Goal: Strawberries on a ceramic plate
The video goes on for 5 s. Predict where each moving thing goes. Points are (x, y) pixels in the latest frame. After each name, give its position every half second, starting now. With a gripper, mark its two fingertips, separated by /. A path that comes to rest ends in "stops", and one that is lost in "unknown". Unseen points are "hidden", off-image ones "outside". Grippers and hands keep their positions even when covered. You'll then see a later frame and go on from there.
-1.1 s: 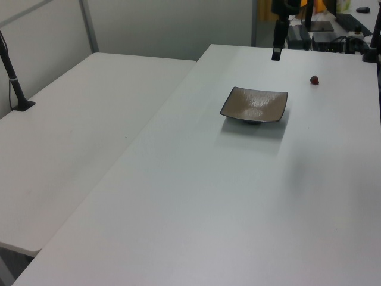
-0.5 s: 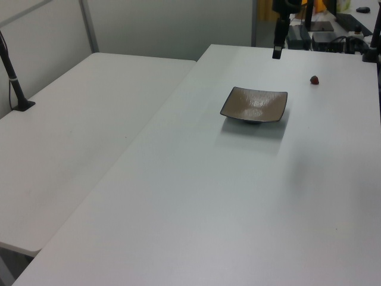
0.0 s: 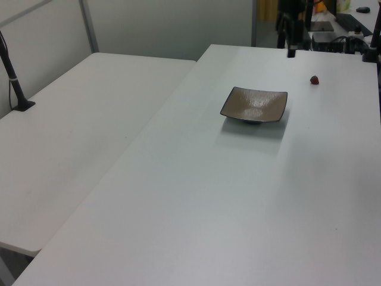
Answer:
red strawberry: (314, 80) (314, 80) (314, 80) (314, 80) (314, 80) (314, 80) (314, 80) (314, 80) (313, 80) (307, 74) (289, 65)
gripper: (280, 48)/(289, 57) (286, 46)/(305, 53) (300, 29)/(317, 36) (311, 26)/(321, 35) (321, 38)/(330, 47) (318, 57)/(325, 66) (314, 71)/(321, 79) (313, 78)/(319, 86) (313, 82)/(316, 85) (308, 74)/(311, 77) (290, 66)/(292, 69)

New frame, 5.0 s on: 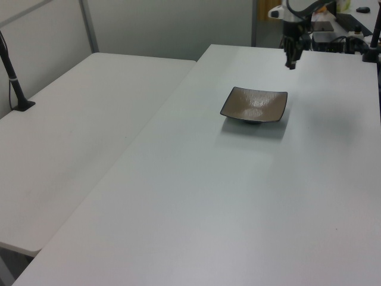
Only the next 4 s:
red strawberry: (290, 64) (270, 76) (255, 90) (252, 104) (252, 110) stops
gripper: (290, 66)/(293, 69) (272, 78)/(273, 81) (256, 92)/(256, 96) (252, 106)/(253, 110) (254, 96)/(254, 107) (280, 59)/(278, 68) (303, 28)/(297, 35) (292, 40)/(288, 50) (283, 47)/(279, 56)

